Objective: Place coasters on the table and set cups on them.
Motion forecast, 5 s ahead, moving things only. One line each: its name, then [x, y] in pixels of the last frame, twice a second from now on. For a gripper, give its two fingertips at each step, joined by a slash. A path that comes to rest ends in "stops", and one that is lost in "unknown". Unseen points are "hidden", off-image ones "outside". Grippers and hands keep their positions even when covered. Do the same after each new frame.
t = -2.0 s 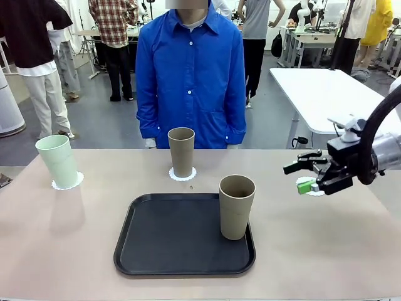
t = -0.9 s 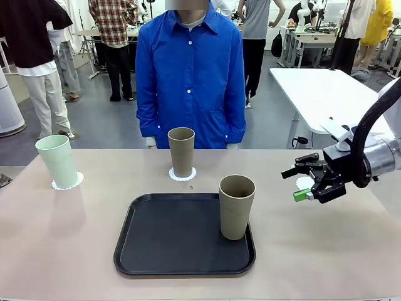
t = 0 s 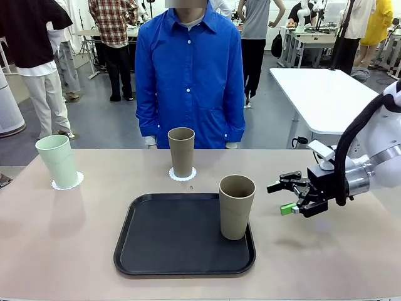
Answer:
robot's right gripper: [266, 191]/[281, 210] [254, 191]/[266, 209] [244, 192]/[257, 210] [238, 195]/[253, 214] [236, 199]/[252, 218] [234, 200]/[250, 219] [230, 200]/[245, 219] [230, 200]/[246, 219] [226, 208]/[244, 227] [224, 208]/[241, 227] [221, 213]/[232, 223]

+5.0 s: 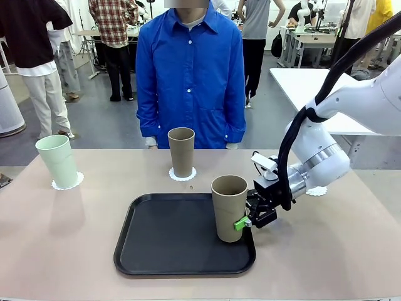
brown cup: [229, 208] [232, 188] [245, 162] [259, 151] [329, 119] [352, 115] [356, 113] [345, 122] [331, 146] [328, 151] [324, 156]
robot's right gripper: [221, 213]/[232, 223] [221, 191]/[234, 207] [241, 160]/[251, 175] [250, 155]/[259, 170] [325, 122]/[331, 131] [343, 127]/[343, 132] [343, 122]/[345, 128] [329, 130]/[336, 139] [317, 152]/[325, 162] [312, 159]/[320, 169] [309, 161]/[318, 172]

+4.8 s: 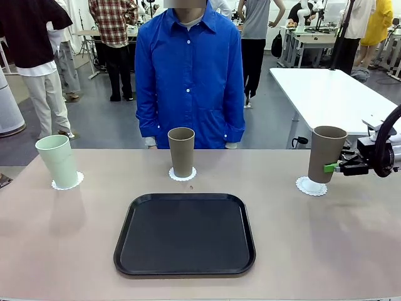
brown cup: [326, 154] [322, 159] [320, 162] [319, 164] stops
robot's right gripper: [312, 159]/[320, 170] [306, 164]/[314, 175] [307, 166]/[316, 177] [304, 168]/[313, 179] [303, 167]/[313, 179] [304, 167]/[315, 180] [306, 167]/[318, 179] [311, 168]/[323, 179] [324, 166]/[335, 176] [346, 162]/[348, 165] [367, 155]/[358, 155]

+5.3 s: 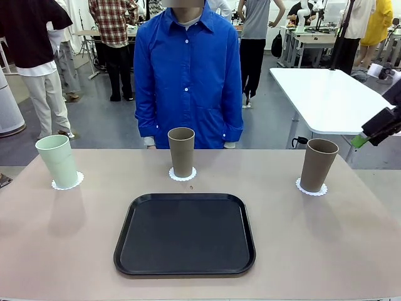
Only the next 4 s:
robot's right gripper: [366, 144]/[352, 144] [360, 142]/[343, 141] [362, 141]/[345, 140] [362, 141]/[345, 140] [395, 167]/[372, 166] [389, 165]/[379, 155] outside outside outside

